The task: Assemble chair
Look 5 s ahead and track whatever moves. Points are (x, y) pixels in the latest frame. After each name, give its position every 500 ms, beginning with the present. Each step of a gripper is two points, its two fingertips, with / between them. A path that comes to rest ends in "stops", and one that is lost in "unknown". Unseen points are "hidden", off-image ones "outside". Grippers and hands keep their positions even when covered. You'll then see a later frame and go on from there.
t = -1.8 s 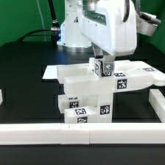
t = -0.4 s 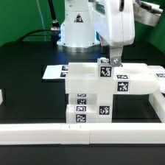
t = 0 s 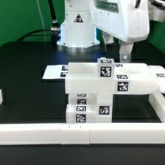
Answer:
gripper: (111, 52)/(123, 59) (109, 50)/(125, 56) (102, 50)/(130, 53) (97, 52)/(129, 51) (98, 52)/(130, 49) (98, 51)/(130, 49) (103, 48)/(132, 46) (105, 55)/(133, 53) (107, 60)/(134, 59) (104, 69)/(129, 69) (103, 71)/(128, 71)

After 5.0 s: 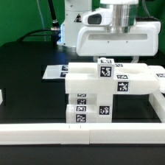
gripper: (103, 71)/(128, 71) (101, 74)/(126, 74) (102, 79)/(126, 79) (100, 82)/(124, 83) (98, 83)/(122, 84) (105, 84)/(115, 84) (110, 80)/(110, 80) (109, 52)/(109, 52) (111, 49)/(111, 49) (102, 56)/(114, 56) (95, 61)/(120, 61)

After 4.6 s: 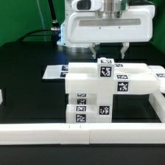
gripper: (100, 59)/(117, 59) (96, 62)/(121, 62) (103, 68)/(126, 66) (106, 70)/(128, 68) (102, 71)/(124, 69) (102, 72)/(123, 70) (96, 78)/(117, 77) (98, 79)/(115, 78) (102, 78)/(111, 77) (106, 49)/(115, 48) (102, 39)/(113, 37)

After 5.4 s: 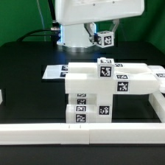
white partly assembled chair: (108, 88) (108, 88) (108, 88) (108, 88) (108, 88) (107, 87) (106, 87) (106, 87) (106, 87) (105, 87) (104, 87)
white cube nut with tags: (106, 69) (106, 69) (106, 69) (106, 69) (105, 69) (104, 68) (103, 68) (103, 68) (103, 68) (103, 68) (102, 68)
white cube nut with tags: (105, 39) (102, 40) (102, 46) (101, 50) (103, 51) (103, 54) (102, 54) (102, 54) (101, 54) (99, 54) (98, 54)
gripper: (95, 41)/(106, 39) (92, 42)/(104, 40) (92, 47)/(104, 46) (89, 51)/(101, 49) (93, 52)/(105, 51) (93, 55)/(105, 54) (92, 56)/(104, 54) (92, 56)/(103, 54) (92, 55)/(104, 54) (92, 55)/(105, 55) (94, 54)/(106, 56)

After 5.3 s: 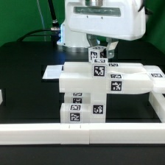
white partly assembled chair: (103, 87) (103, 87) (103, 87) (103, 87) (103, 87) (103, 87) (102, 87) (101, 87) (100, 86) stops
white cube nut with tags: (100, 68) (97, 68) (97, 68) (97, 68) (98, 68) (98, 68) (97, 68) (94, 67) (91, 67) (89, 66) (89, 66)
gripper: (97, 54)/(106, 56) (96, 54)/(109, 57) (90, 54)/(115, 57) (86, 55)/(116, 56) (84, 56)/(114, 55) (87, 57)/(108, 55) (91, 56)/(104, 55) (94, 56)/(107, 56) (96, 55)/(107, 57) (97, 55)/(107, 57) (89, 55)/(115, 58)

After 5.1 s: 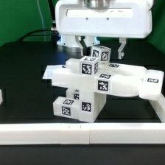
white cube nut with tags: (89, 66) (89, 66) (89, 66) (89, 66) (89, 66) (87, 66) (84, 65) (82, 64) stops
gripper: (88, 55)/(115, 57) (85, 56)/(115, 56) (85, 58)/(111, 55) (92, 57)/(103, 55) (92, 57)/(103, 56) (92, 56)/(105, 57) (97, 56)/(109, 57) (92, 55)/(115, 58) (89, 56)/(119, 57) (88, 57)/(116, 55) (89, 58)/(114, 55)

